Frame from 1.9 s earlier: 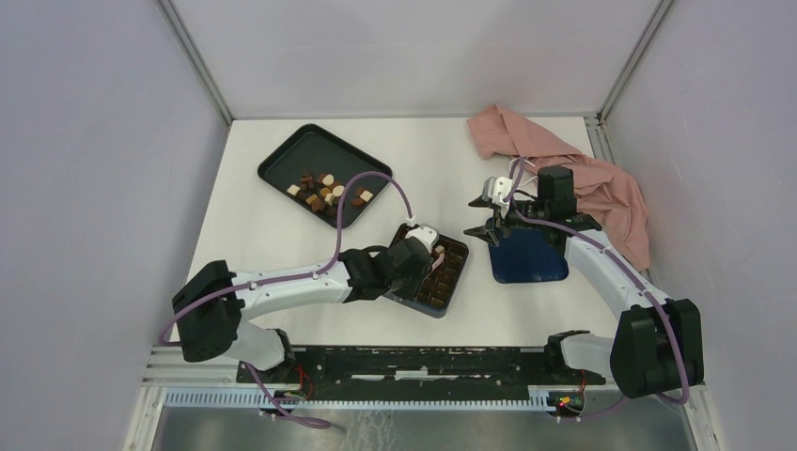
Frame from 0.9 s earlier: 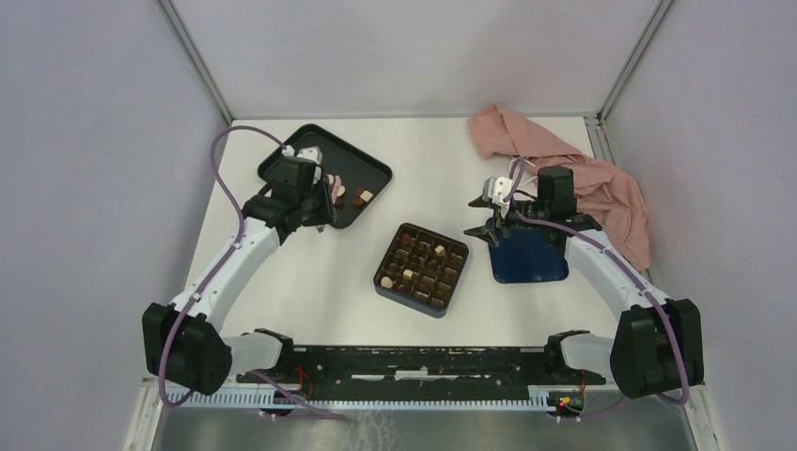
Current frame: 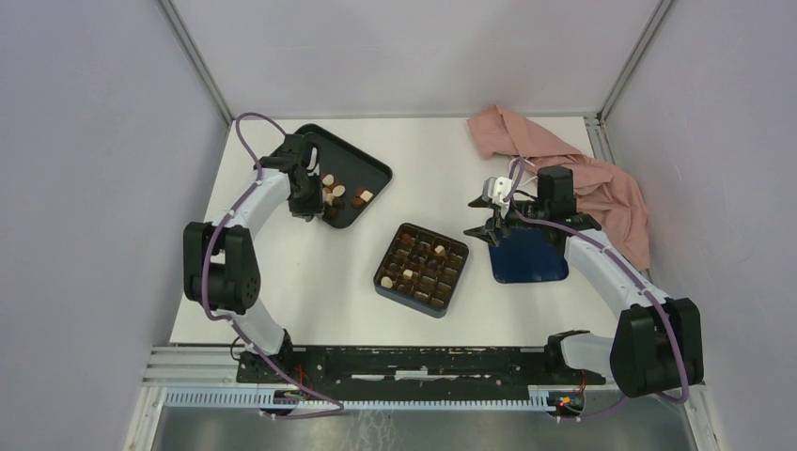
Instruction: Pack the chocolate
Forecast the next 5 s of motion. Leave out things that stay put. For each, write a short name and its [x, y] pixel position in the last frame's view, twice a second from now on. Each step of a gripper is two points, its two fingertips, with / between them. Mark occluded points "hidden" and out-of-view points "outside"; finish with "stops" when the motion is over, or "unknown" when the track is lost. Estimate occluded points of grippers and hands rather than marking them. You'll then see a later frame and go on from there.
pink-tipped tongs: [318, 196] [318, 197] [318, 200] [318, 203] [318, 203] [318, 205] [319, 208] [323, 210] [326, 212] [336, 220] [344, 225]
robot's left gripper: [311, 217]/[320, 216] [313, 218]/[322, 218] [313, 222]/[321, 221] [312, 224]/[321, 223] [312, 225]/[321, 224] [312, 228]/[321, 228] [317, 231]/[323, 230] [316, 225]/[322, 224] [320, 224]/[326, 223] [342, 243]/[347, 243] [347, 244]/[352, 245]
robot's right gripper: [464, 231]/[468, 205] [464, 233]/[468, 208] [464, 234]/[468, 208] [464, 234]/[468, 208] [464, 233]/[468, 208] [464, 233]/[468, 208] [464, 234]/[468, 208] [464, 234]/[468, 209] [462, 239]/[465, 213] [457, 243]/[459, 219] [451, 238]/[454, 222]

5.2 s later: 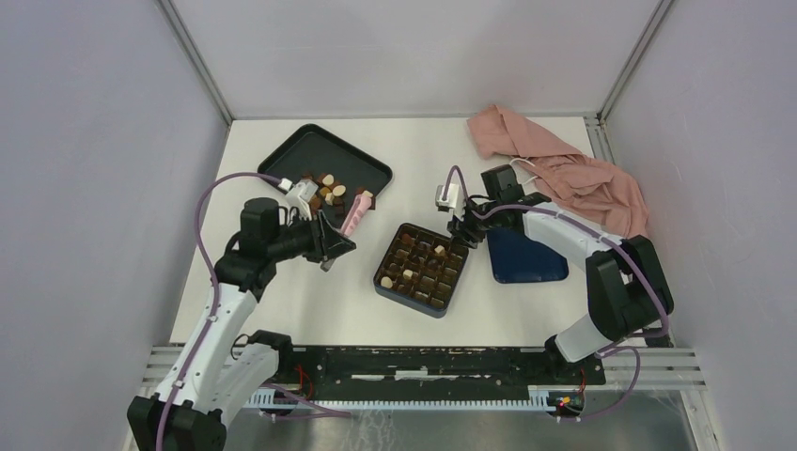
pink-tipped tongs: [347, 227] [359, 234] [366, 239] [366, 238] [379, 248] [387, 268] [398, 275] [400, 276] [396, 265] [383, 250] [377, 246]
blue chocolate box with compartments: [421, 269] [422, 270] [424, 263] [426, 246] [416, 260] stops
robot's left gripper: [350, 244]/[355, 244] [363, 253]/[368, 254] [365, 254]/[370, 255] [366, 252]/[370, 254] [377, 264]/[381, 265] [382, 283]/[387, 285] [391, 289]/[397, 291] [390, 291]/[398, 294] [386, 278]/[396, 281] [374, 263]/[383, 265] [359, 251]/[368, 253]
robot's right gripper: [450, 242]/[453, 226] [453, 246]/[454, 235] [453, 235]/[453, 235] [454, 210]/[454, 210] [447, 229]/[447, 229] [443, 240]/[449, 228] [450, 232]/[456, 216] [449, 235]/[456, 218] [448, 242]/[453, 225] [451, 234]/[451, 234] [460, 208]/[460, 208]

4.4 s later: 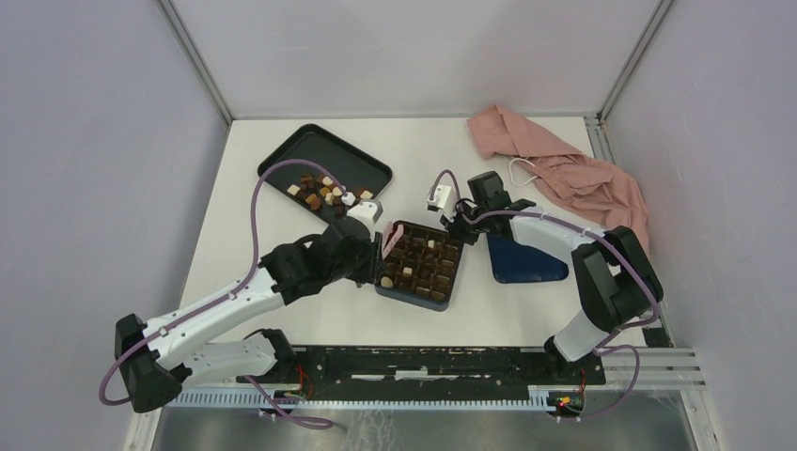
pink-tipped tongs: [384, 250] [377, 246] [371, 242] [363, 235] [343, 213] [317, 194] [302, 181] [305, 184] [305, 187] [307, 191] [312, 196]
robot's left gripper: [375, 263]/[384, 266] [359, 252]/[368, 253] [357, 251]/[366, 252] [360, 249]/[369, 250] [341, 229]/[349, 228] [316, 208]/[324, 205] [307, 193]/[315, 190] [306, 201]/[315, 198] [309, 204]/[316, 201] [309, 203]/[315, 201] [302, 199]/[309, 197]
robot's right gripper: [450, 235]/[450, 234] [460, 210]/[460, 209] [461, 208]/[461, 208] [452, 233]/[452, 233] [452, 236]/[460, 224] [455, 219]/[462, 197] [451, 225]/[456, 204] [452, 229]/[456, 207] [452, 231]/[456, 209] stops

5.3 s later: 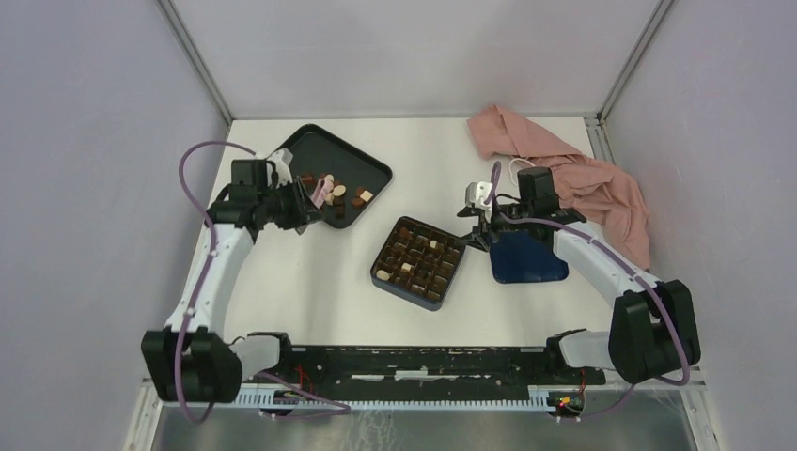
pink-tipped tongs: [316, 201] [333, 228] [352, 253] [376, 268] [400, 283] [404, 290] [403, 291] [400, 271] [396, 263] [401, 259] [405, 256]
robot's left gripper: [318, 217]/[323, 216] [335, 248]/[339, 248] [358, 270]/[362, 270] [394, 294]/[401, 296] [397, 297]/[403, 300] [395, 304]/[401, 307] [391, 301]/[403, 305] [390, 265]/[399, 266] [394, 267]/[399, 268] [411, 260]/[415, 260] [418, 254]/[422, 254]
robot's right gripper: [455, 240]/[457, 215] [459, 246]/[458, 216] [466, 250]/[469, 219] [471, 246]/[477, 217] [472, 246]/[479, 218] [472, 246]/[478, 218] [472, 248]/[478, 220] [471, 248]/[475, 219] [466, 257]/[466, 226] [438, 260]/[431, 224] [429, 257]/[424, 236]

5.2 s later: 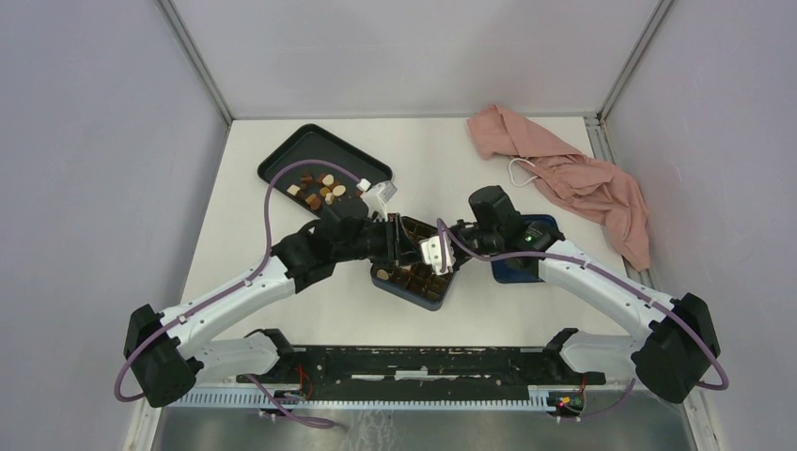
pink-tipped tongs: [407, 254] [410, 255] [408, 261] [403, 263] [396, 260] [395, 245] [396, 234] [397, 232] [397, 227] [395, 208] [395, 190]
robot's left gripper: [418, 255]/[426, 256] [419, 261]/[432, 261] [417, 271]/[429, 272] [409, 264]/[423, 264] [391, 269]/[396, 257] [395, 242]/[397, 218] [395, 243]/[398, 225] [398, 236]/[399, 231] [400, 230]/[400, 226] [389, 217]/[390, 215] [383, 187]/[386, 186]
robot's right gripper: [427, 250]/[425, 243] [428, 247]/[425, 240] [427, 254]/[423, 247] [423, 257]/[419, 250] [420, 252]/[417, 244] [411, 239]/[409, 231] [408, 228]/[408, 221] [408, 230]/[407, 222] [410, 245]/[408, 211] [430, 227]/[431, 181] [414, 216]/[421, 201]

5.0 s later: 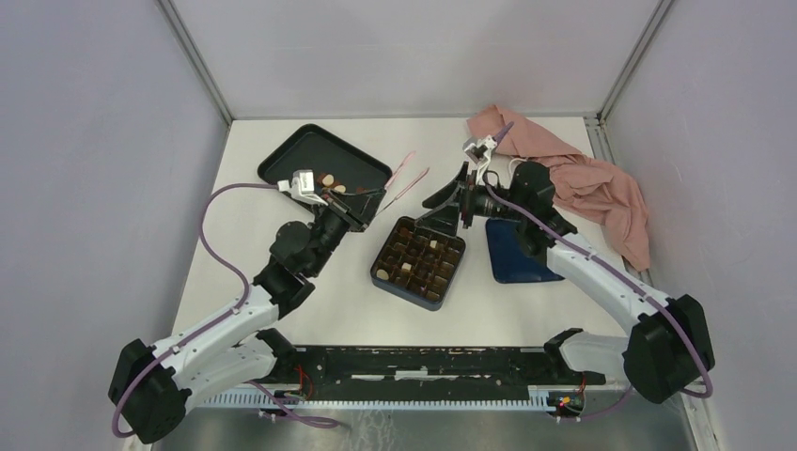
pink-tipped tongs: [394, 191] [403, 189] [409, 189] [417, 191] [429, 197] [435, 199] [437, 199] [437, 201] [436, 203] [436, 206] [446, 202]
robot's left gripper: [381, 188]/[383, 188] [393, 184]/[395, 184] [398, 186]/[401, 186] [412, 192]/[416, 194] [405, 191]/[427, 203] [411, 184]/[442, 198] [420, 198]/[443, 205] [437, 208]/[443, 210] [426, 209]/[432, 210] [413, 215]/[420, 218] [397, 207]/[423, 217]
robot's right gripper: [415, 219]/[422, 202] [410, 185]/[417, 189] [412, 182]/[421, 188] [418, 182]/[422, 185] [426, 183]/[426, 183] [432, 184]/[433, 184] [433, 186]/[433, 186] [434, 186]/[434, 186] [434, 186]/[434, 186] [435, 190]/[436, 191] [450, 185]/[450, 185]

